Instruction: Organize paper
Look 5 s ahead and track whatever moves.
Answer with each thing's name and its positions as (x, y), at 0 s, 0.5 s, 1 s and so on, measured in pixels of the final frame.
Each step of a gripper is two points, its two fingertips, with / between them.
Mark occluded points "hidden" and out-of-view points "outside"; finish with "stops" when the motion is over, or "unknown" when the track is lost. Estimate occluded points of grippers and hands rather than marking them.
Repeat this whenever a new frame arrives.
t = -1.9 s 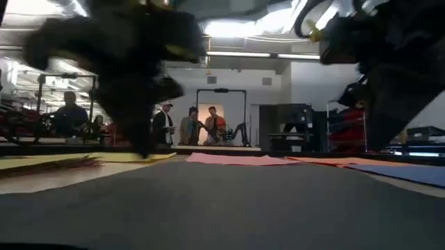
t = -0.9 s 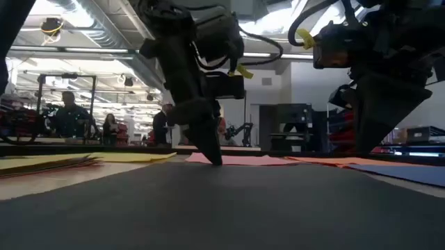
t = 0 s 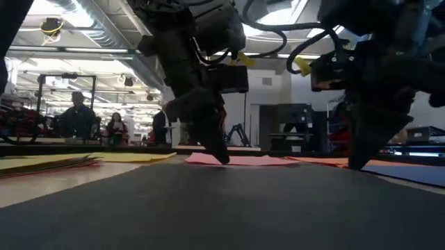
left gripper: (223, 164)/(228, 162) (234, 164)/(239, 162) (246, 164)/(250, 162) (262, 167)/(266, 165) (268, 166)/(273, 164) (258, 158)/(263, 156) (199, 139)/(204, 138) (142, 118)/(147, 116) (109, 123)/(116, 122) (79, 144)/(89, 143) (76, 163)/(81, 157)
right gripper: (351, 169)/(359, 169) (345, 169)/(354, 169) (340, 169)/(350, 169) (334, 169)/(346, 169) (332, 169)/(343, 170) (334, 170)/(343, 171) (337, 163)/(344, 164) (333, 156)/(340, 156) (322, 152)/(329, 153) (312, 150)/(319, 151) (311, 149)/(318, 150)

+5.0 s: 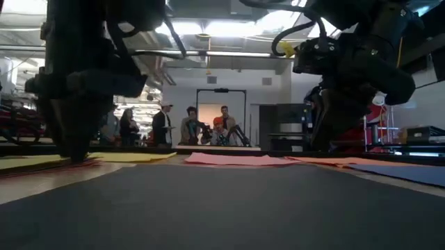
yellow paper sheet: (36, 161) (36, 162) (39, 151) (44, 131) (78, 146) (104, 152) (110, 153) stops
left gripper: (76, 163)/(81, 157) (55, 165)/(61, 161) (68, 154)/(73, 151) (102, 134)/(106, 132) (151, 139)/(155, 137) (168, 137)/(172, 136) (171, 137)/(175, 135) (170, 136)/(178, 135) (169, 135)/(181, 134) (170, 135)/(180, 134) (164, 127)/(169, 126)

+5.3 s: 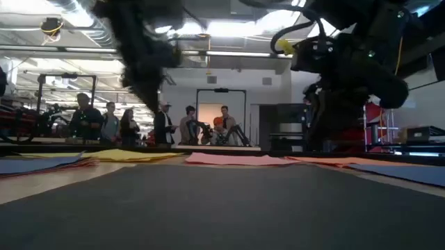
left gripper: (154, 113)/(158, 112) (116, 129)/(121, 128) (78, 144)/(84, 143) (73, 154)/(78, 153) (80, 152)/(86, 151) (97, 137)/(103, 134) (116, 118)/(122, 115) (119, 96)/(124, 92) (114, 94)/(119, 90) (107, 99)/(113, 95) (90, 131)/(101, 125)
right gripper: (306, 144)/(313, 144) (245, 143)/(251, 144) (185, 142)/(190, 144) (158, 155)/(163, 157) (149, 160)/(154, 162) (153, 154)/(160, 156) (159, 145)/(169, 148) (177, 144)/(188, 144) (178, 133)/(185, 134) (178, 125)/(182, 126) (175, 126)/(179, 128)

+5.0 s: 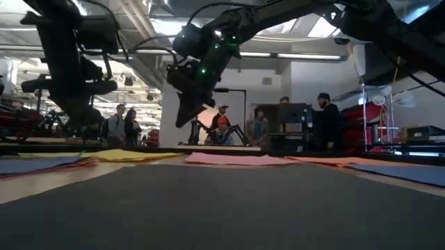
left gripper: (90, 131)/(101, 125) (81, 141)/(94, 139) (71, 145)/(86, 142) (74, 149)/(85, 147) (77, 150)/(87, 148) (81, 148)/(90, 147) (82, 142)/(92, 141) (83, 133)/(92, 132) (77, 128)/(85, 126) (65, 124)/(72, 122) (56, 131)/(63, 129)
right gripper: (175, 126)/(179, 128) (165, 128)/(170, 130) (165, 131)/(169, 132) (167, 147)/(171, 148) (168, 155)/(173, 155) (168, 157)/(173, 157) (168, 158)/(173, 158) (168, 158)/(173, 158) (168, 159)/(173, 160) (167, 161)/(172, 162) (164, 162)/(169, 164)

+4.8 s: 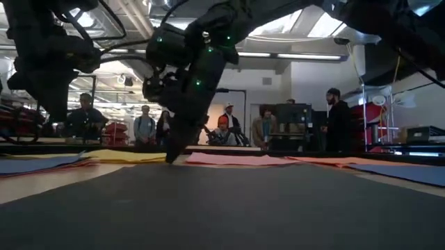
yellow paper sheet: (99, 155) (99, 155) (99, 155) (99, 153) (96, 154) (94, 155) (92, 155) stops
yellow paper stack: (120, 159) (120, 159) (120, 159) (118, 157) (116, 157) (115, 158) (113, 158) stops
left gripper: (58, 122)/(65, 120) (54, 144)/(60, 142) (67, 149)/(74, 148) (68, 156)/(75, 156) (71, 156)/(78, 154) (74, 155)/(80, 153) (81, 156)/(88, 153) (87, 154)/(94, 151) (99, 148)/(105, 146) (109, 139)/(114, 135) (114, 122)/(120, 118)
right gripper: (166, 162)/(171, 164) (161, 162)/(167, 164) (154, 162)/(160, 163) (148, 162)/(154, 163) (145, 162)/(151, 163) (141, 162)/(147, 163) (132, 162)/(138, 163) (126, 161)/(132, 163) (120, 161)/(127, 163) stops

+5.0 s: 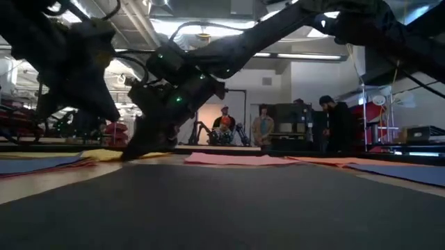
left gripper: (114, 122)/(120, 118) (36, 150)/(44, 149) (26, 160)/(33, 159) (35, 159)/(44, 158) (59, 156)/(67, 155) (90, 155)/(96, 152) (87, 150)/(93, 148) (66, 151)/(72, 149) (71, 156)/(79, 155) (75, 158)/(83, 156) (80, 159)/(88, 157)
right gripper: (120, 160)/(127, 161) (170, 134)/(175, 135) (204, 89)/(209, 90) (213, 89)/(218, 90) (217, 90)/(222, 90) (223, 89)/(228, 90) (238, 87)/(244, 87) (251, 83)/(257, 84) stops

